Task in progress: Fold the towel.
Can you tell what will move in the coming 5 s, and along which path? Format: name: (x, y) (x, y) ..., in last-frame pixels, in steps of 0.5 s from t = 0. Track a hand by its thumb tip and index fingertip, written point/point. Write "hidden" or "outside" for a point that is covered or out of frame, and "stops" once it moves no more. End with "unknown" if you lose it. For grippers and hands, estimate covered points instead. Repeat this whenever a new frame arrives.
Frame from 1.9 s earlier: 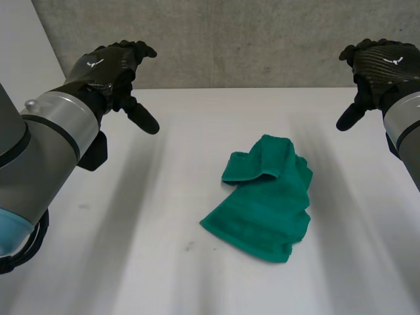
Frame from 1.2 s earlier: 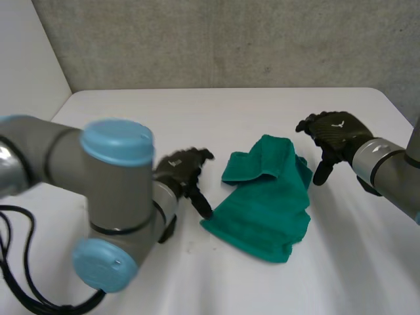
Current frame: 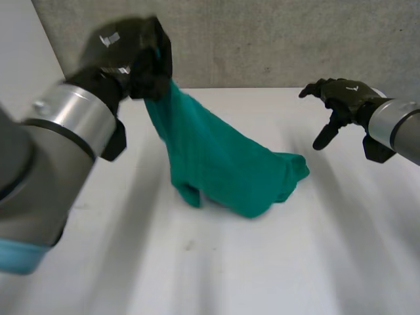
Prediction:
green towel: (218, 159) (205, 205) (205, 219) (205, 219) (230, 118) (228, 187) (224, 183) (221, 178) (176, 129) (153, 134) (160, 145)
left robot hand: (157, 93)/(165, 73) (128, 11)/(143, 0) (152, 134)/(158, 60) (180, 216)/(193, 172) (169, 76)/(180, 51) (143, 203)/(154, 180) (148, 173)/(157, 154) (152, 143)/(160, 127) (138, 75)/(145, 57) (120, 62)/(131, 38) (129, 74)/(140, 48)
right robot hand: (318, 146)/(302, 95) (249, 158)/(240, 154) (303, 183)/(279, 145) (268, 200)/(244, 160) (282, 80)/(270, 62) (289, 215)/(265, 188) (292, 177)/(272, 154) (296, 140)/(280, 121) (293, 98)/(280, 70) (247, 175)/(232, 141) (224, 203)/(214, 162)

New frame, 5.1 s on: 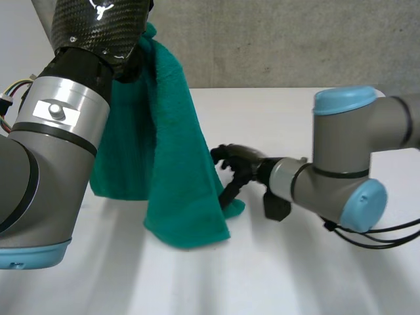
green towel: (162, 146) (161, 147) (160, 147) (159, 148) (178, 160) (229, 189) (204, 43) (215, 144) (221, 181) (223, 183) (225, 186)
left robot hand: (131, 75)/(143, 49) (131, 84)/(143, 55) (131, 92)/(144, 60) (130, 96)/(143, 64) (132, 119)/(144, 91) (132, 174)/(143, 156) (93, 49)/(99, 35) (124, 181)/(136, 163) (128, 211)/(140, 192) (119, 196)/(131, 180) (110, 182)/(121, 167)
right robot hand: (221, 205)/(212, 161) (224, 214)/(215, 176) (227, 224)/(217, 191) (219, 215)/(214, 181) (233, 203)/(230, 170) (311, 170)/(295, 152) (330, 34)/(316, 30) (307, 140)/(292, 125) (310, 176)/(293, 158) (321, 179)/(302, 161) (331, 182)/(311, 164)

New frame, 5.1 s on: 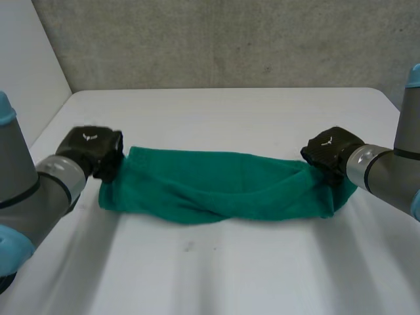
green towel: (225, 186) (226, 188) (227, 190) (239, 204) (237, 172) (215, 73) (216, 159) (216, 162) (238, 169) (243, 193) (246, 178)
left robot hand: (108, 179)/(119, 164) (115, 195)/(130, 167) (121, 211)/(141, 170) (98, 219)/(119, 188) (87, 182)/(104, 159) (94, 80)/(101, 58) (98, 168)/(106, 150) (85, 171)/(93, 151) (73, 201)/(82, 184) (92, 202)/(103, 182) (125, 157)/(134, 135)
right robot hand: (333, 182)/(312, 165) (331, 186)/(310, 168) (329, 190)/(308, 172) (357, 204)/(329, 185) (367, 177)/(339, 158) (349, 89)/(332, 69) (324, 192)/(305, 171) (334, 207)/(327, 186) (403, 211)/(381, 190) (393, 203)/(370, 181) (357, 160)/(344, 137)

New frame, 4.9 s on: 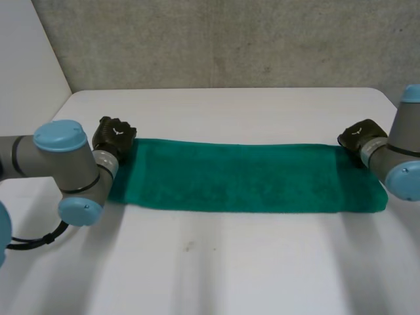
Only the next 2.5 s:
green towel: (246, 177) (245, 180) (245, 180) (253, 180) (274, 180) (260, 188)
left robot hand: (125, 158)/(133, 141) (126, 153)/(141, 111) (127, 168)/(139, 117) (127, 178)/(138, 122) (128, 179)/(138, 122) (135, 175)/(147, 116)
right robot hand: (358, 164)/(344, 146) (356, 144)/(344, 100) (364, 183)/(353, 148) (359, 188)/(349, 160) (334, 138)/(323, 118) (248, 160)/(233, 143)

